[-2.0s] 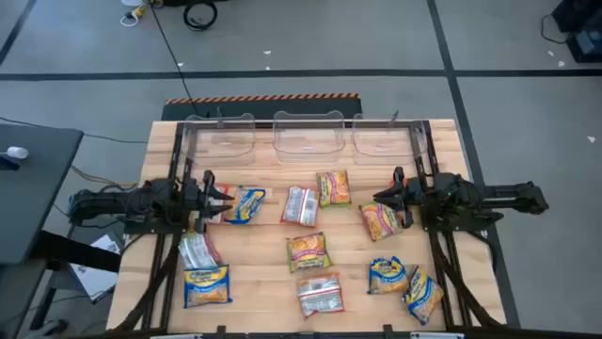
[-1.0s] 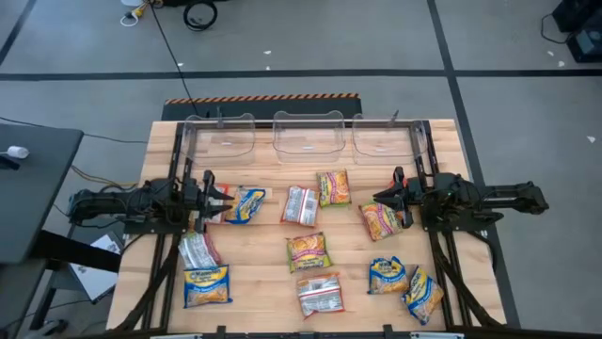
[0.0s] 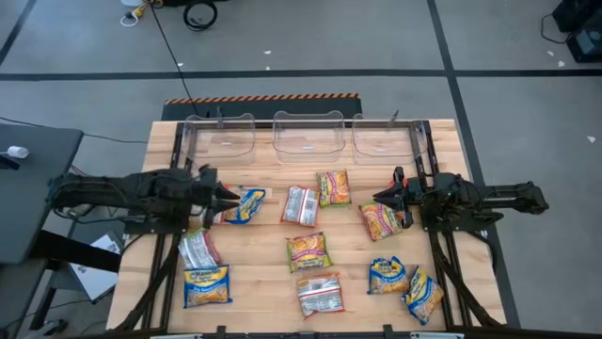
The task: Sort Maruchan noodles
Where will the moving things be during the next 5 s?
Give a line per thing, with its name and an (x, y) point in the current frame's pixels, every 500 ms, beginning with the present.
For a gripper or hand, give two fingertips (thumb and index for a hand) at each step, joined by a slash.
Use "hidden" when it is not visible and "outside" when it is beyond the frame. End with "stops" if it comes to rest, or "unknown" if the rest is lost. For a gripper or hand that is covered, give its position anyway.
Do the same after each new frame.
blue noodle packet: (245, 204) (245, 204) (245, 204) (244, 205) (243, 205) (242, 202) (245, 174) (229, 130) (235, 135) (242, 139) (247, 142)
robot's left gripper: (242, 199)/(242, 205) (259, 199)/(264, 204) (252, 208)/(259, 213) (249, 206)/(259, 214) (240, 206)/(247, 212) (247, 208)/(247, 208) (237, 172)/(238, 172) (228, 114)/(228, 114) (240, 127)/(240, 127) (246, 142)/(248, 142) (249, 144)/(252, 144)

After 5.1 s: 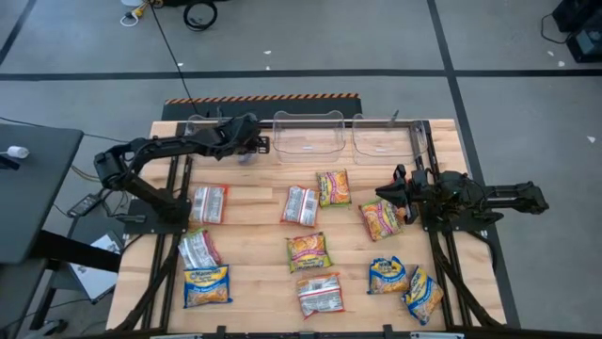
blue noodle packet: (207, 286) (207, 286) (207, 286) (207, 286) (207, 286) (207, 287) (207, 292) (206, 273) (206, 216) (210, 172) (218, 146)
robot's left gripper: (251, 143)/(255, 143) (255, 145)/(261, 148) (239, 242)/(244, 248) (196, 265)/(201, 273) (200, 263)/(204, 273) (203, 267)/(205, 276) (203, 278)/(202, 281) (207, 278)/(207, 278) (224, 209)/(224, 209) (214, 149)/(214, 149) (212, 126)/(212, 126)
robot's right gripper: (376, 192)/(375, 189) (380, 188)/(379, 186) (378, 185)/(377, 183) (365, 222)/(363, 218) (358, 263)/(356, 259) (348, 257)/(347, 253) (342, 246)/(341, 242) (344, 243)/(343, 240) (343, 226)/(343, 222) (342, 205)/(343, 201) (339, 188)/(341, 184)

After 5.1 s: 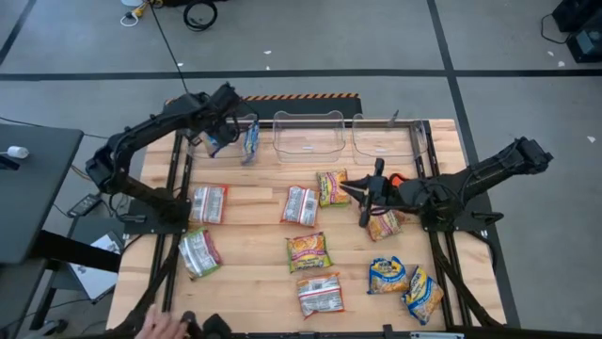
blue noodle packet: (219, 140) (241, 143) (246, 145) (250, 146) (248, 145) stops
blue noodle packet: (388, 276) (388, 276) (388, 276) (388, 276) (388, 276) (388, 276) (388, 276) (385, 274) (369, 264) (288, 207) (270, 199)
human hand: (185, 326)/(177, 319) (219, 327)/(209, 316) (226, 329)/(214, 320) (227, 327)/(209, 320) outside outside outside outside outside outside outside
robot's left gripper: (217, 124)/(217, 124) (236, 139)/(236, 139) (245, 138)/(245, 138) (251, 139)/(251, 140) (253, 131)/(249, 136) (248, 135)/(250, 142) (246, 193)/(246, 198) (229, 235)/(230, 241) (231, 217)/(232, 222) (207, 185)/(210, 189) (212, 185)/(214, 190)
robot's right gripper: (339, 186)/(340, 182) (339, 180)/(340, 177) (338, 173)/(340, 170) (339, 173)/(341, 169) (340, 165)/(342, 162) (344, 207)/(344, 204) (385, 263)/(386, 254) (382, 269)/(378, 258) (362, 260)/(362, 259) (279, 201)/(279, 201) (266, 200)/(266, 200)

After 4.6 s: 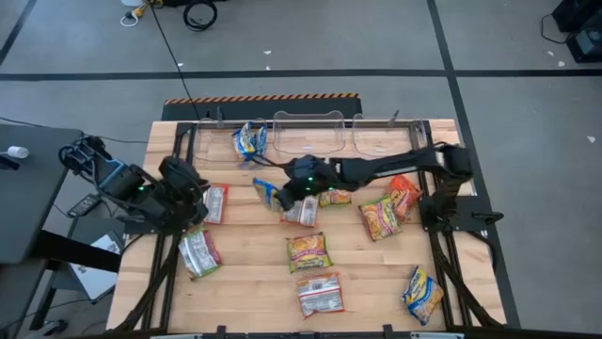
blue noodle packet: (271, 195) (270, 200) (271, 202) (271, 205) (272, 207) stops
robot's left gripper: (207, 182)/(210, 186) (214, 187)/(216, 192) (222, 191)/(224, 196) (224, 192)/(226, 197) (226, 191)/(228, 195) (236, 180)/(238, 185) (243, 170)/(245, 175) (281, 216)/(285, 219) (283, 211)/(294, 216) (279, 206)/(290, 211) (275, 200)/(286, 205)
robot's right gripper: (272, 197)/(272, 197) (266, 200)/(266, 200) (267, 199)/(267, 199) (267, 203)/(267, 203) (277, 201)/(277, 201) (275, 200)/(279, 198) (296, 191)/(305, 184) (357, 150)/(364, 141) (379, 157)/(384, 146) (373, 157)/(378, 146) (367, 159)/(373, 148)

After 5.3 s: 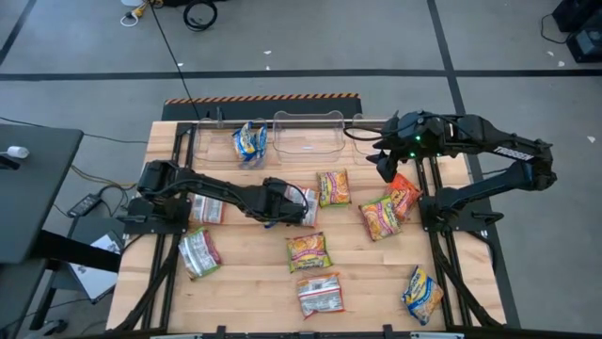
blue noodle packet: (275, 209) (267, 201) (249, 185) (222, 143) (232, 143) stops
robot's left gripper: (272, 199)/(284, 203) (274, 199)/(279, 201) (247, 170)/(248, 170) (216, 132)/(216, 132) (224, 135)/(225, 135) (230, 143)/(231, 143) (229, 140)/(236, 143) (250, 157)/(254, 164) (246, 215)/(247, 224) (241, 235)/(243, 244) (239, 225)/(241, 235)
robot's right gripper: (366, 159)/(372, 148) (366, 159)/(372, 148) (366, 161)/(372, 150) (365, 161)/(373, 151) (360, 168)/(368, 160) (348, 173)/(356, 164) (349, 178)/(357, 168) (369, 240)/(373, 226) (426, 293)/(418, 279) (423, 297)/(413, 286) (412, 289)/(408, 285)

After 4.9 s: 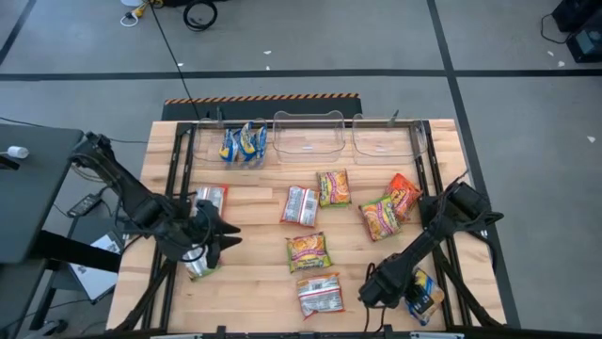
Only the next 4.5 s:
blue noodle packet: (422, 295) (370, 260) (303, 213) (287, 206) (286, 197) (284, 194) (276, 187) (269, 179) (269, 176) (287, 170)
robot's left gripper: (240, 230)/(243, 240) (221, 181)/(222, 193) (233, 189)/(237, 204) (269, 176)/(274, 192) (293, 187)/(294, 203) (292, 190)/(292, 197) (278, 183)/(272, 195) (275, 173)/(272, 185) (278, 172)/(275, 184) (274, 155)/(274, 176)
robot's right gripper: (418, 295)/(412, 287) (367, 253)/(367, 253) (308, 211)/(308, 211) (294, 199)/(294, 199) (294, 194)/(294, 194) (292, 193)/(294, 186) (302, 191)/(305, 167) (279, 201)/(282, 174) (274, 185)/(277, 173) (297, 179)/(299, 167)

